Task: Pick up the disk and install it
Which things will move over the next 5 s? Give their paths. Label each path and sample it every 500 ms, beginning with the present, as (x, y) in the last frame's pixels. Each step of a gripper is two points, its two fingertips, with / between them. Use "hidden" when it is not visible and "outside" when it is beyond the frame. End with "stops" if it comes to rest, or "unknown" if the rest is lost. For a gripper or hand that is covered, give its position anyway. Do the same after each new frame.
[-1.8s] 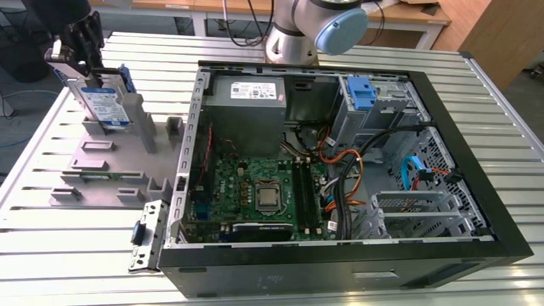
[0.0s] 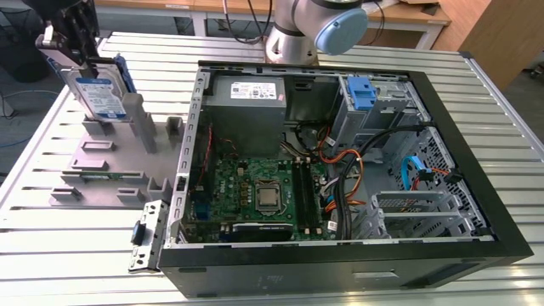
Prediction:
hard disk in blue caddy: (101, 92) (100, 89) (98, 86) (97, 83) (96, 83) stops
black robot gripper: (88, 76)/(92, 71) (87, 73)/(90, 67) (85, 69)/(88, 63) (83, 66)/(87, 60) (83, 66)/(86, 60) stops

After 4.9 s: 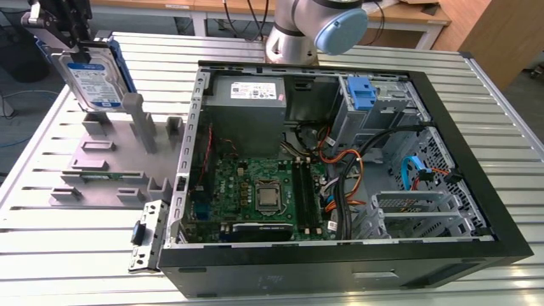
hard disk in blue caddy: (94, 79) (94, 79) (94, 78) (93, 76) (92, 74) (90, 71) (89, 68) (87, 66) (86, 63) (84, 59) (83, 55)
black robot gripper: (81, 62)/(84, 56) (80, 62)/(84, 56) (80, 61)/(83, 55) (79, 59)/(82, 53) (78, 56)/(81, 50) (76, 53)/(79, 47) (74, 50)/(77, 44) (72, 47)/(76, 41) (71, 43)/(74, 37) (68, 39)/(72, 33) (66, 34)/(69, 28)

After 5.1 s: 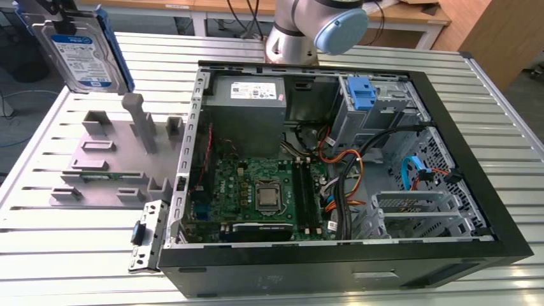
hard disk in blue caddy: (82, 54) (81, 52) (79, 49) (78, 46) (77, 44) (75, 41) (74, 38) (72, 35) (71, 33) (70, 30) (68, 28)
black robot gripper: (65, 33)/(69, 27) (63, 30)/(67, 24) (61, 26)/(65, 21) (59, 23)/(63, 18) (58, 20)/(61, 15) (57, 17)/(60, 12) (55, 14)/(58, 8) (52, 9)/(56, 4) (50, 6)/(54, 1) outside outside

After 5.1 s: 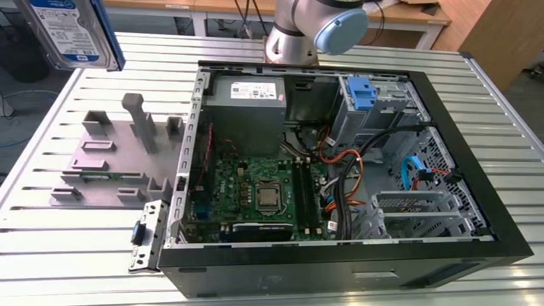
hard disk in blue caddy: (68, 27) (67, 25) (66, 23) (65, 21) (65, 20) (65, 19) (63, 17) (63, 16) stops

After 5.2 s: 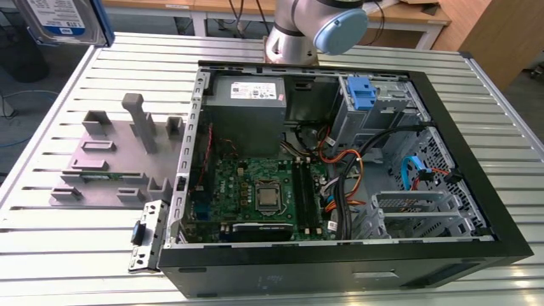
hard disk in blue caddy: (61, 13) (61, 12) (60, 11) (60, 10) (59, 10) (58, 9) (58, 8) (57, 7) stops

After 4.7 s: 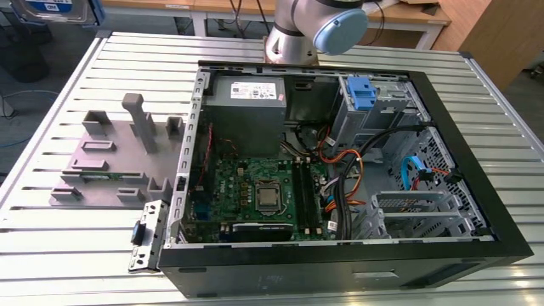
hard disk in blue caddy: (54, 5) (53, 5) (54, 4) (57, 4) (62, 4) (75, 5) (89, 6) (103, 7) (117, 8) (131, 9) (142, 10)

